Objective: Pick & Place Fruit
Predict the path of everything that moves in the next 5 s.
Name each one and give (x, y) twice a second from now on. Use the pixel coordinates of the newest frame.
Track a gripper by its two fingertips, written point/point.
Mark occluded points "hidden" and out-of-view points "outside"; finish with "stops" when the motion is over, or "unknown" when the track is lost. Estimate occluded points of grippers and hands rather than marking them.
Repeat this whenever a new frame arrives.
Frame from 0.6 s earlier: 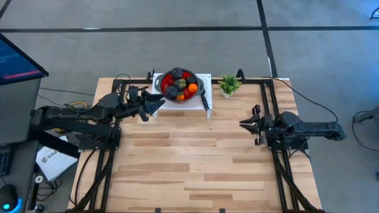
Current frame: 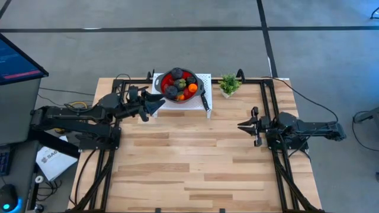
robot's left gripper: (165, 95)/(165, 100) (165, 95)/(165, 100) (159, 109)/(157, 117) (141, 114)/(137, 124) (146, 121)/(145, 131) (149, 119)/(149, 128) (149, 122)/(148, 132) (149, 122)/(148, 132) (149, 126)/(149, 127) stops

